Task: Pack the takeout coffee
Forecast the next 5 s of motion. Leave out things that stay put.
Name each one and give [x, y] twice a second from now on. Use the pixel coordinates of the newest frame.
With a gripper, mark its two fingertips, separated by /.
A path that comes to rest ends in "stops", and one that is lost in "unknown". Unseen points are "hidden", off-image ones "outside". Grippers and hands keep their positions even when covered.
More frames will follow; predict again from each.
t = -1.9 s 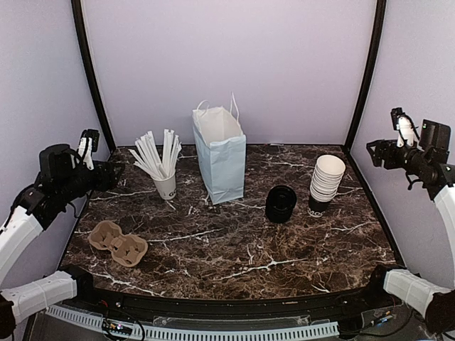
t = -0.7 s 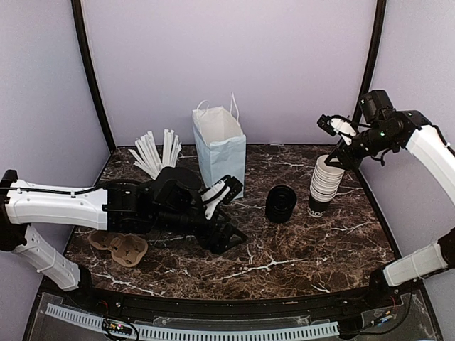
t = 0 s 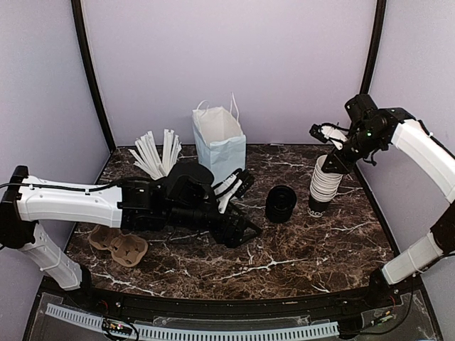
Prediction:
black paper coffee cup: [328, 175] [328, 175] [329, 168] [331, 161] [333, 155] [336, 145] [317, 155] [285, 199] [255, 237] [252, 245] [252, 249]
robot's left gripper: [244, 216]/[261, 233] [250, 214]/[266, 231] [268, 196]/[287, 208] [287, 191]/[306, 197] [279, 204]/[298, 210] [252, 209]/[271, 217] [208, 205]/[232, 211] [165, 193]/[193, 191] [159, 184]/[188, 190] [190, 182]/[215, 193] [205, 185]/[227, 195]
robot's right gripper: [323, 170]/[326, 166] [322, 172]/[325, 168] [324, 170]/[324, 169] [333, 153]/[333, 152] [331, 151]/[332, 151] [340, 143]/[340, 143] [326, 147]/[327, 147] [293, 200]/[293, 200] [257, 241]/[257, 240] [252, 255]/[252, 254] [255, 260]/[253, 253]

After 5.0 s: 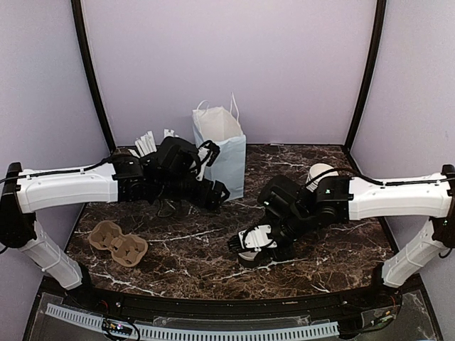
robot's left gripper: [206, 185]/[228, 195] [237, 177]/[255, 185] [256, 187]/[270, 193] [263, 190]/[273, 195] [267, 193]/[275, 196] [269, 191]/[274, 193] [270, 191]/[274, 192] [270, 193]/[274, 195] [272, 190]/[275, 191] [271, 190]/[274, 191] [266, 188]/[269, 190]
robot's right gripper: [256, 259]/[254, 252] [291, 211]/[292, 203] [313, 212]/[315, 206] [313, 210]/[316, 203] [313, 210]/[315, 203] [313, 211]/[315, 204] [313, 211]/[315, 204] [313, 211]/[315, 204] [313, 211]/[315, 204] [314, 210]/[316, 203] [310, 204]/[313, 198]

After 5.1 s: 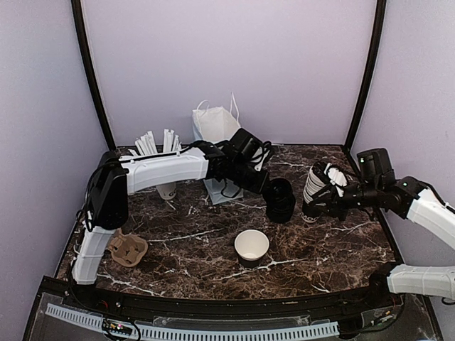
black plastic lid: [278, 190] [284, 189] [283, 187] [279, 186] [264, 181] [257, 175] [254, 166] [253, 166] [252, 165] [258, 175] [263, 206]
black plastic lid: [279, 193] [284, 192] [286, 198] [299, 233] stops
robot's left gripper: [267, 188]/[270, 189] [271, 188]/[273, 189] [273, 186]/[274, 186] [270, 183]/[271, 183] [256, 178]/[257, 178] [252, 174]/[252, 174] [253, 165]/[253, 166] [253, 165]/[253, 165] [252, 166]/[253, 166] [232, 192]/[236, 193] [193, 194]/[201, 195]
robot's right gripper: [310, 204]/[313, 198] [309, 205]/[313, 198] [309, 206]/[312, 199] [308, 197]/[311, 190] [304, 194]/[308, 180] [275, 184]/[274, 161] [264, 181]/[263, 162] [255, 180]/[257, 163] [254, 177]/[257, 163] [265, 188]/[268, 170] [268, 223]/[266, 203]

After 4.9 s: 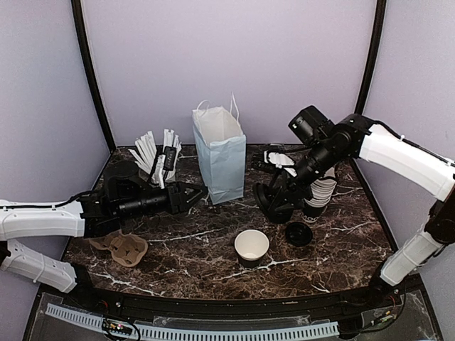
black paper coffee cup: [252, 249] [252, 249] [248, 248] [245, 250] [245, 251] [257, 252] [262, 252] [264, 251] [262, 251] [260, 251] [258, 251]
black plastic lid: [264, 199] [259, 228] [258, 237] [253, 244] [253, 240] [259, 243] stops
robot's left gripper: [200, 189]/[207, 190] [178, 208]/[186, 209] [173, 210]/[180, 211] [175, 218]/[183, 218] [208, 250]/[216, 251] [237, 251]/[243, 252] [232, 250]/[238, 251] stops
robot's right gripper: [270, 212]/[269, 193] [267, 239]/[263, 219] [266, 247]/[262, 226] [262, 252]/[256, 230] [263, 248]/[255, 225] [269, 251]/[259, 229] [274, 252]/[264, 231] [275, 251]/[264, 230] [276, 247]/[266, 225] [276, 249]/[266, 228] [273, 250]/[263, 229]

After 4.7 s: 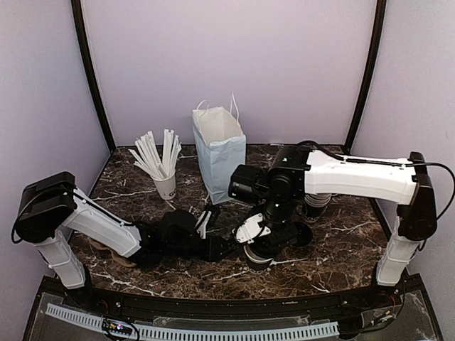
black plastic lid: [264, 243] [261, 243] [258, 244] stops
robot's left gripper: [229, 247]/[235, 249] [230, 250]/[236, 251] [231, 252]/[238, 254] [223, 249]/[230, 250] [219, 249]/[226, 254] [232, 249]/[237, 253] [235, 249]/[239, 253] [231, 251]/[236, 256] [219, 237]/[228, 245] [237, 228]/[249, 233] [243, 231]/[253, 235]
robot's right gripper: [276, 251]/[266, 229] [272, 251]/[261, 229] [267, 254]/[255, 227] [281, 231]/[274, 203] [292, 247]/[289, 228] [277, 244]/[274, 229] [271, 242]/[269, 229] [277, 241]/[274, 227] [287, 254]/[284, 234] [286, 253]/[287, 231] [280, 255]/[281, 234]

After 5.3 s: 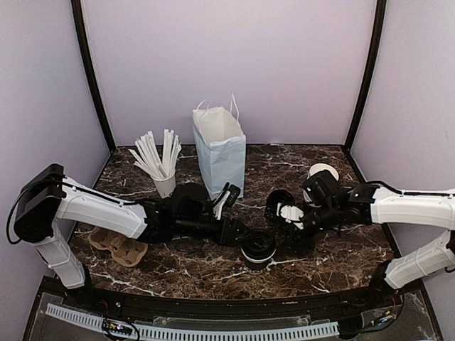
robot's left gripper: [244, 232]/[254, 236] [245, 234]/[254, 238] [242, 236]/[251, 239] [229, 228]/[240, 233] [234, 235]/[244, 239] [237, 236]/[246, 239] [238, 237]/[247, 240] [233, 234]/[244, 238] [227, 268]/[236, 278] [237, 265]/[248, 273] [240, 260]/[251, 267]
robot's right gripper: [277, 250]/[279, 230] [275, 246]/[278, 226] [280, 248]/[281, 228] [275, 248]/[270, 220] [272, 258]/[264, 228] [271, 258]/[264, 233] [273, 258]/[267, 234] [279, 259]/[273, 230] [278, 245]/[273, 218] [269, 254]/[262, 228] [266, 254]/[260, 228]

